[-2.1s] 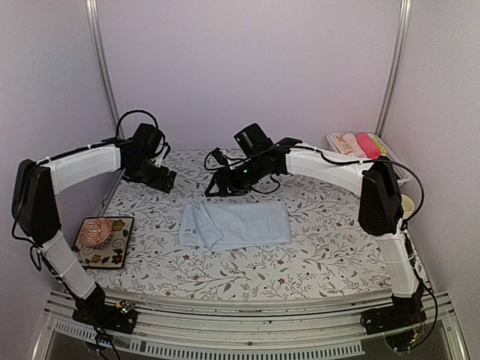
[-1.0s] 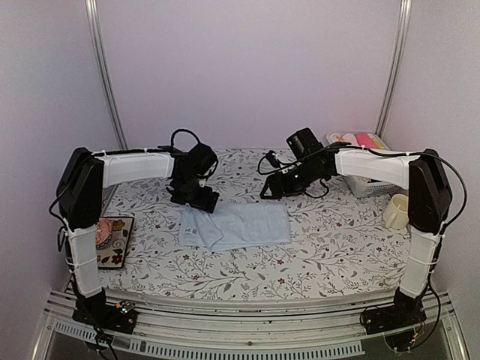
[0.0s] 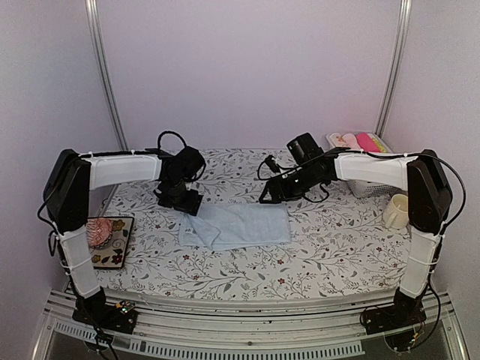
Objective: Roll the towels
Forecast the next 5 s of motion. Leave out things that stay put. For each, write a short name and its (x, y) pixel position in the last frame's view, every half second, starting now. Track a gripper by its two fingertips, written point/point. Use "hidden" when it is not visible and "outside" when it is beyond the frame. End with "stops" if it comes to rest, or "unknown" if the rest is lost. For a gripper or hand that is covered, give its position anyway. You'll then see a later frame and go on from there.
robot's left gripper: (171, 206)/(194, 213) (179, 191)/(206, 197) (197, 217)/(221, 230) (186, 221)/(211, 235) (167, 221)/(194, 235) (161, 224)/(186, 234) (172, 208)/(195, 215) (179, 204)/(195, 205) (187, 207)/(193, 207) (185, 207)/(190, 207) (184, 211)/(190, 211)
robot's right gripper: (260, 201)/(273, 200) (258, 202)/(271, 200) (261, 209)/(275, 206) (263, 222)/(277, 220) stops

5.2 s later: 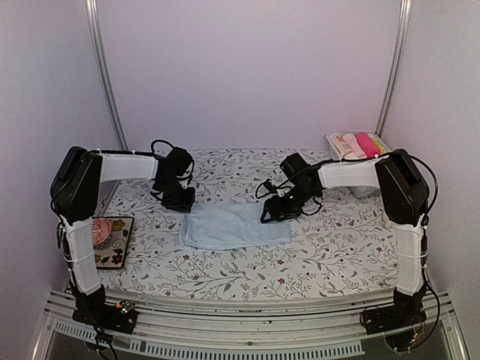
light blue towel: (235, 225) (234, 224) (234, 223) (235, 224) (235, 224) (235, 224) (235, 224) (238, 222) (245, 215) (243, 201) (243, 201)
robot's left gripper: (186, 211)/(189, 211) (187, 203)/(187, 203) (185, 197)/(185, 197) (178, 204)/(187, 205) (188, 181)/(208, 183) (203, 228)/(211, 229) (192, 249)/(198, 249) (190, 249)/(195, 250) (194, 224)/(197, 224) (188, 181)/(204, 183) (178, 162)/(201, 158)
robot's right gripper: (263, 221)/(277, 220) (263, 221)/(277, 220) (263, 221)/(277, 220) (262, 221)/(277, 220) (265, 213)/(280, 212) (263, 198)/(275, 198) (264, 210)/(277, 210) (267, 210)/(280, 211) (273, 198)/(288, 199) (281, 184)/(298, 184) (279, 196)/(297, 196)

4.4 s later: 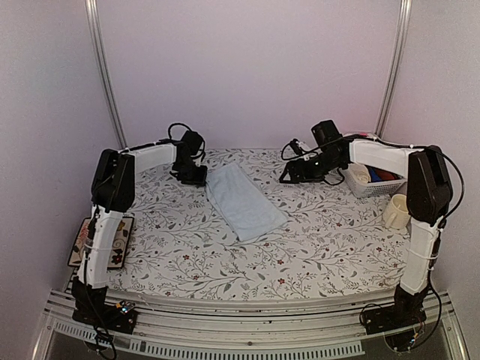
robot's left gripper: (194, 183)/(204, 185) (174, 161)/(198, 158) (189, 189)/(206, 182) (202, 185)/(217, 178) (221, 177)/(236, 171) (190, 142)/(210, 146) (228, 207)/(233, 234) (239, 218)/(238, 242) (237, 230)/(237, 242) (237, 239)/(237, 239) (231, 227)/(231, 228)
robot's right gripper: (280, 181)/(298, 181) (280, 196)/(298, 196) (274, 202)/(292, 202) (269, 217)/(285, 216) (268, 229)/(285, 225) (281, 185)/(301, 169) (286, 166)/(303, 143) (293, 172)/(311, 149) (293, 170)/(312, 148) (292, 185)/(307, 159) (285, 220)/(284, 186)

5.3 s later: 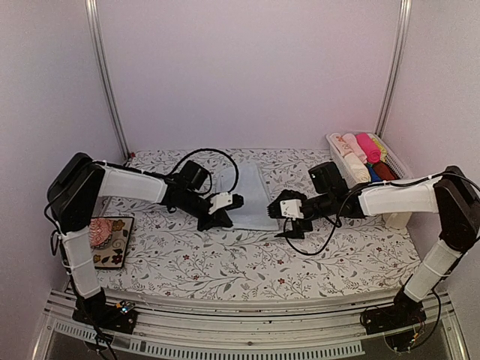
light blue towel: (245, 197) (245, 198) (245, 198) (247, 202) (248, 206) stops
robot's left gripper: (230, 225)/(230, 225) (230, 227)/(230, 227) (230, 225)/(230, 225) (225, 212)/(226, 230) (225, 230)/(226, 254) (228, 225)/(230, 249) (229, 231)/(231, 250) (226, 228)/(228, 239) (227, 223)/(229, 233) (229, 223)/(230, 229) (231, 225)/(233, 230)
robot's right gripper: (275, 236)/(271, 206) (270, 243)/(268, 216) (269, 232)/(269, 219) (271, 232)/(271, 231) (269, 239)/(269, 238) (267, 244)/(267, 243) (267, 240)/(267, 240) (269, 237)/(269, 236) (269, 233)/(269, 232) (268, 233)/(269, 231) (269, 233)/(272, 227)

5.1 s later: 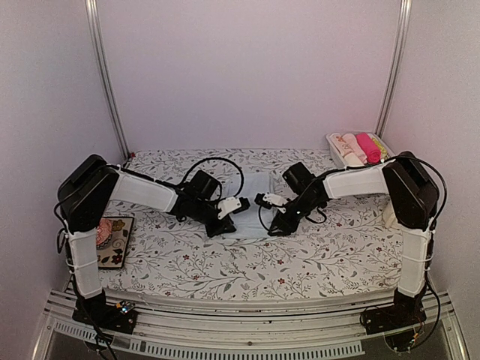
robot's left gripper: (232, 225)/(233, 230) (234, 225)/(235, 230) (235, 226)/(236, 229) (234, 226)/(235, 228) (233, 225)/(235, 229) (208, 213)/(218, 236) (214, 220)/(218, 248) (227, 231)/(227, 254) (229, 236)/(229, 240) (231, 238)/(231, 239) (237, 238)/(237, 239)
robot's right gripper: (270, 234)/(274, 226) (275, 239)/(277, 218) (266, 244)/(265, 226) (264, 242)/(263, 227) (261, 236)/(261, 234) (259, 241)/(259, 239) (258, 241)/(258, 240) (257, 241)/(257, 240) (258, 241)/(258, 240) (269, 242)/(270, 231) (276, 246)/(275, 229)

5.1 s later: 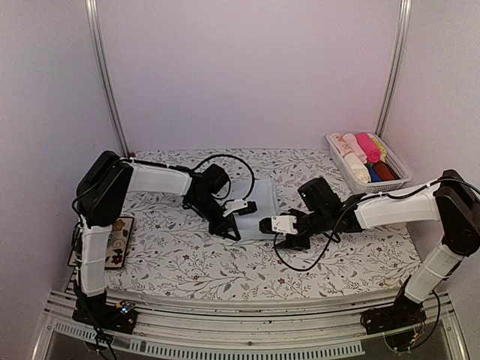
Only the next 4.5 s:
robot's left gripper: (238, 239)/(238, 239) (238, 239)/(238, 240) (238, 239)/(238, 239) (238, 239)/(238, 239) (238, 238)/(238, 239) (237, 238)/(237, 240) (218, 223)/(224, 237) (210, 217)/(214, 239) (230, 219)/(231, 239) (234, 232)/(233, 248)
robot's right gripper: (273, 248)/(272, 230) (268, 253)/(266, 236) (267, 249)/(265, 233) (265, 247)/(263, 230) (263, 244)/(261, 229) (259, 236)/(259, 230) (257, 234)/(257, 232) (254, 234)/(254, 233) (251, 237)/(251, 236) (252, 241)/(253, 240)

